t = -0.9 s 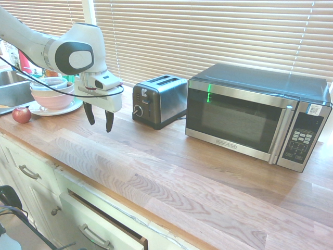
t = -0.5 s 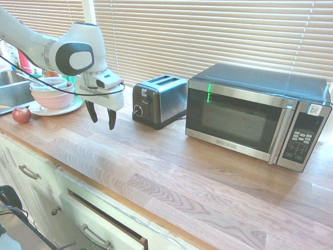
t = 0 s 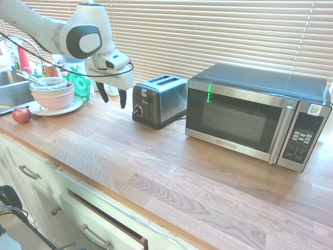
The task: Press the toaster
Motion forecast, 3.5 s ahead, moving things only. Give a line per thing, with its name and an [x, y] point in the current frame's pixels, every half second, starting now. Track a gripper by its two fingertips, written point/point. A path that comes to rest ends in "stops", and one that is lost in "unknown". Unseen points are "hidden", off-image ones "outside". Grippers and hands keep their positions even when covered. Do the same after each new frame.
black toaster lever: [146, 102] [146, 102] [146, 102] [146, 102] [146, 102] [146, 102] [146, 106] [146, 112]
gripper: [123, 106]/[108, 101] [147, 91]/[133, 85] [153, 95]/[139, 89] [150, 95]/[139, 90] [151, 94]/[144, 91] [147, 95]/[147, 95] [148, 99]/[148, 99] [149, 106]/[149, 106]

